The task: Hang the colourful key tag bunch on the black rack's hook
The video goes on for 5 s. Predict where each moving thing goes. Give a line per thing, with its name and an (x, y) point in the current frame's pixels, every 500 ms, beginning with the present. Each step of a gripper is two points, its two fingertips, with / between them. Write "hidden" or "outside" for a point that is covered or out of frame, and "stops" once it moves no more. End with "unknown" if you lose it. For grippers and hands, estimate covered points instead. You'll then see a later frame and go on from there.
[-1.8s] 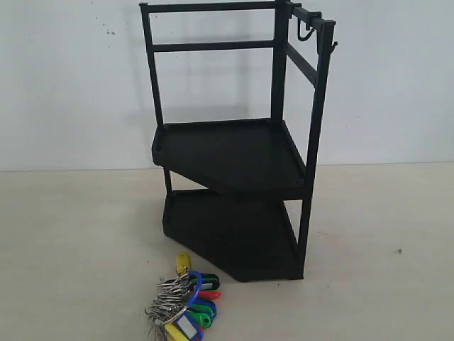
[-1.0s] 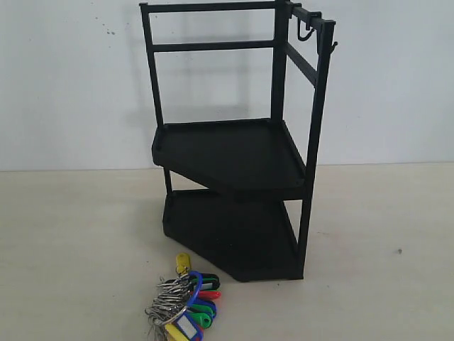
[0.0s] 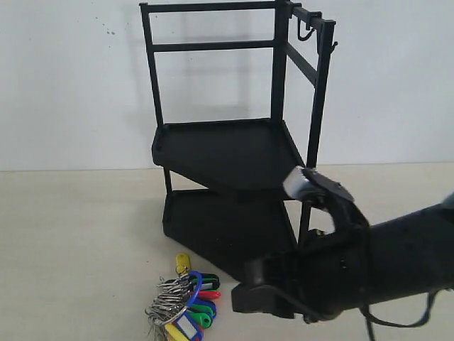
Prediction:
colourful key tag bunch: (184, 303) (184, 303) (182, 304) (179, 305) (169, 312) (170, 313) (180, 287) (192, 278) (261, 228) (336, 176) (374, 142)
robot's right gripper: (240, 301)/(263, 302) (194, 292)/(218, 297) (177, 284)/(200, 290) (176, 288)/(196, 293) (175, 297)/(177, 297) (156, 292)/(158, 292) (192, 239)/(195, 238) (206, 229)/(209, 228) (251, 170)/(254, 170) (351, 131)/(354, 130) (428, 83)/(431, 83)

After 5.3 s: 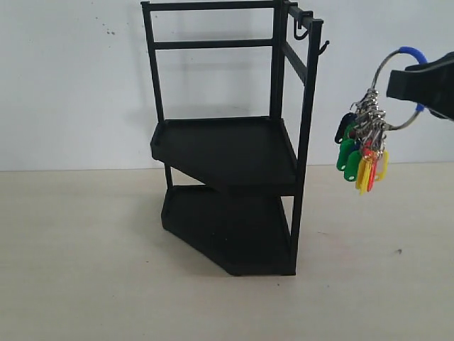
colourful key tag bunch: (375, 122) (353, 96) (328, 87) (315, 89) (314, 95) (314, 101) (314, 104) (315, 108) (310, 112) (305, 116) (303, 118)
robot's right gripper: (404, 77)/(407, 77) (373, 51)/(376, 51) (350, 40)/(352, 39) (333, 49)/(335, 48) (331, 55)/(334, 54) (330, 61)/(332, 60) (329, 64)/(332, 63) (328, 68)/(331, 68) (301, 80)/(355, 62) (312, 70)/(353, 58) (337, 66)/(381, 54)

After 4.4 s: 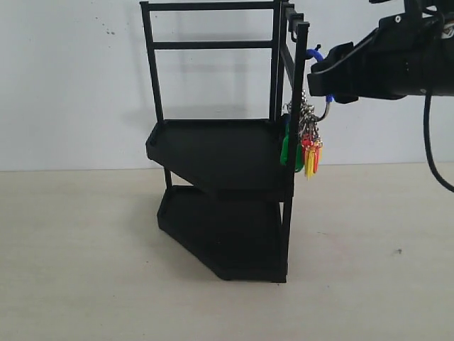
robot's right gripper: (309, 80)/(349, 68) (327, 66)/(371, 53) (381, 235)/(426, 224) (399, 266)/(443, 252) outside outside outside outside outside outside outside

